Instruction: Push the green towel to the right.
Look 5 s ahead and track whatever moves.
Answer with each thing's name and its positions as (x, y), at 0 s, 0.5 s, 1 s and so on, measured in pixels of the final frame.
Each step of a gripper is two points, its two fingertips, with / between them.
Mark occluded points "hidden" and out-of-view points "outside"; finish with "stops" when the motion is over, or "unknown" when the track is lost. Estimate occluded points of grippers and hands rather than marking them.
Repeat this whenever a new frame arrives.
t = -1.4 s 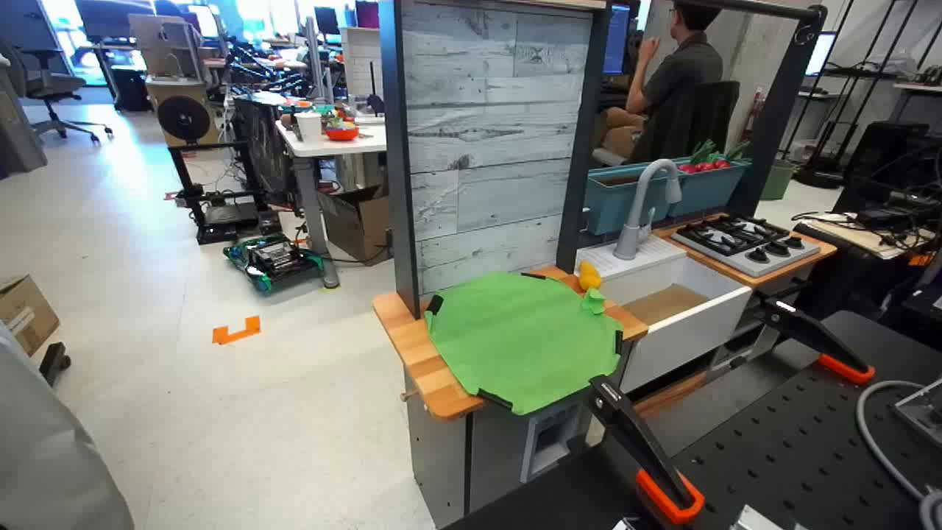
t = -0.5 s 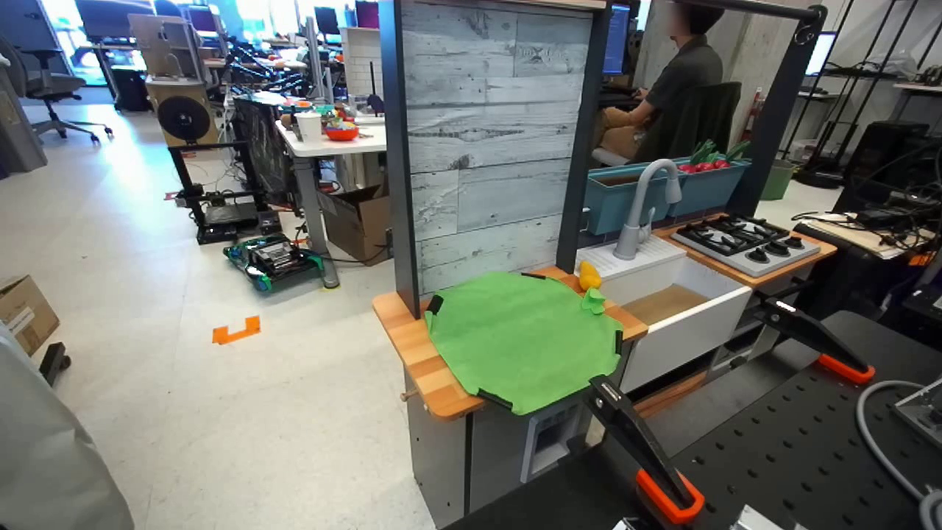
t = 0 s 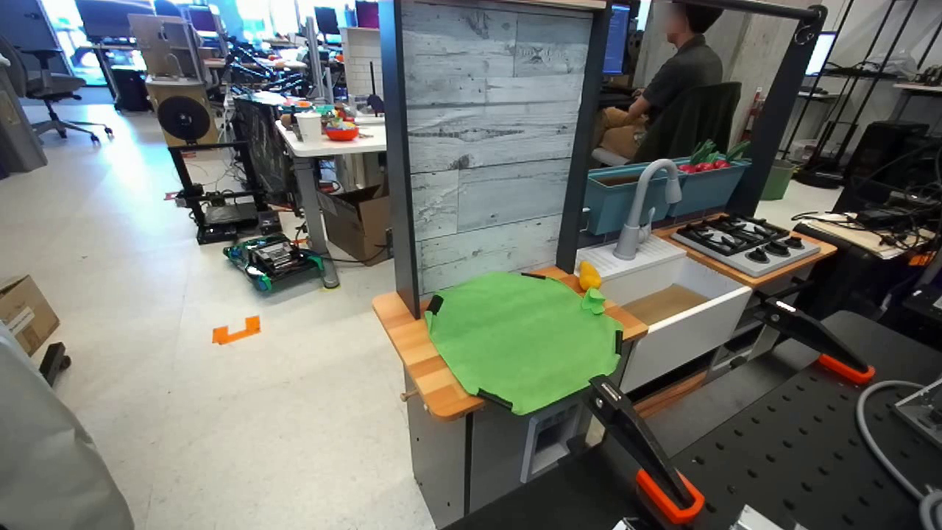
gripper: outside outside outside outside outside outside outside outside outside outside (663, 59)/(616, 51)

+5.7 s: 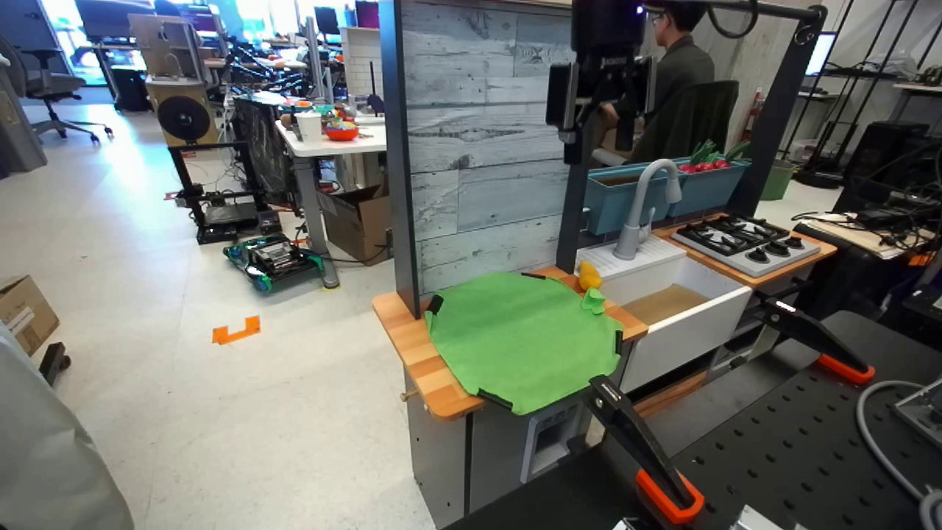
gripper: (623, 149)/(577, 163) (611, 199)/(566, 218) (595, 230)/(552, 249) (581, 259)/(540, 278) (566, 289)/(525, 305) (546, 307)/(506, 324) (527, 314)/(489, 332) (522, 314)/(485, 333) (521, 312)/(485, 331) (526, 310)/(490, 328) (537, 308)/(501, 325)

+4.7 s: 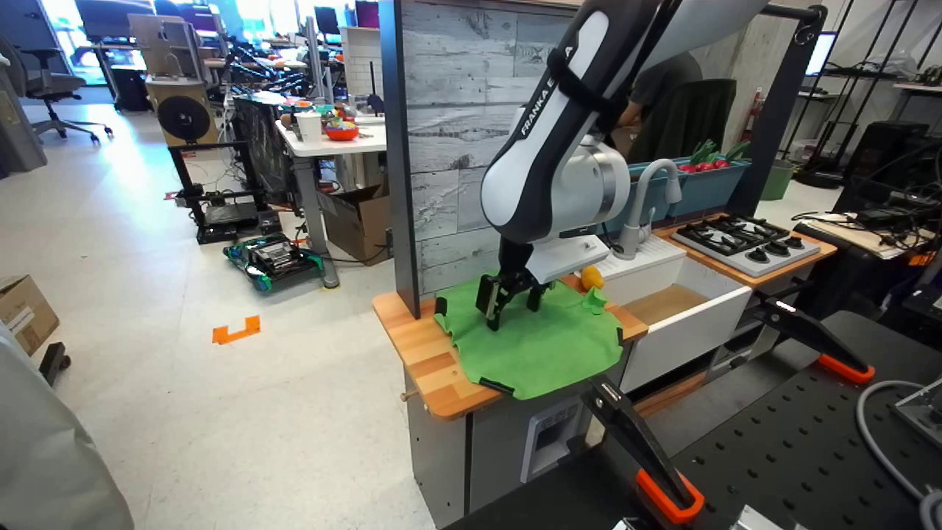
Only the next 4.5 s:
green towel: (531, 334) (547, 332) (562, 328) (575, 322) (580, 319) (584, 317) stops
small yellow toy: (592, 277) (596, 278) (602, 281) (612, 284) hidden hidden hidden hidden hidden hidden
gripper: (531, 309)/(495, 327) (544, 307)/(508, 323) (563, 304)/(526, 317) (586, 302)/(548, 310) (602, 296)/(564, 301) (609, 287)/(571, 290) (602, 289)/(564, 293) (605, 271)/(566, 275) (616, 243)/(575, 247) (617, 245)/(577, 249)

